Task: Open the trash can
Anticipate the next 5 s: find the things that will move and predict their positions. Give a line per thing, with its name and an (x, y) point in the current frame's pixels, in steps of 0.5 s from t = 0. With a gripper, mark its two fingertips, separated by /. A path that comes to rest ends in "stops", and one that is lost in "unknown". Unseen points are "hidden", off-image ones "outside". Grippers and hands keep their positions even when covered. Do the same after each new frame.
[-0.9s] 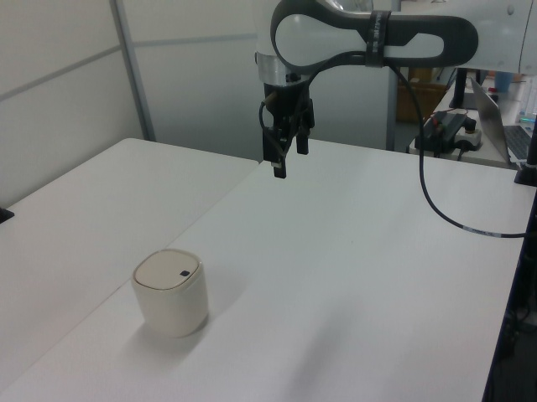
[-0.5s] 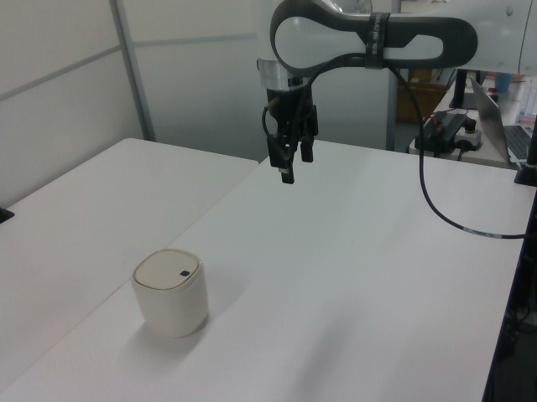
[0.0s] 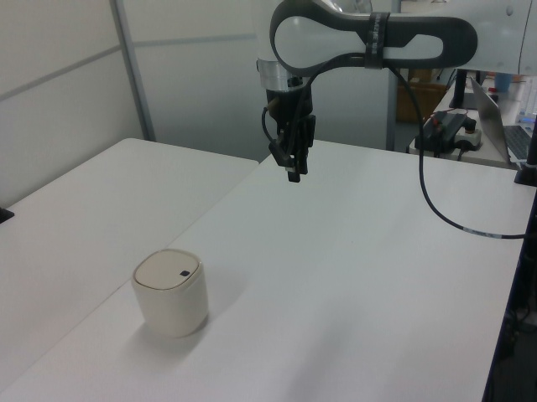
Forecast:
cream trash can lid: (167, 270) (167, 270) (167, 270) (167, 270) (167, 270) (166, 271) (165, 270) (138, 242) (142, 244) stops
gripper: (302, 173)/(294, 181) (298, 178)/(298, 178) (276, 197)/(276, 198) (221, 228)/(221, 228) (187, 248)/(186, 248) (178, 269)/(177, 269) (177, 273)/(177, 273) (184, 235)/(184, 235) (248, 195)/(248, 195) (290, 173)/(284, 179) (299, 167)/(281, 186)

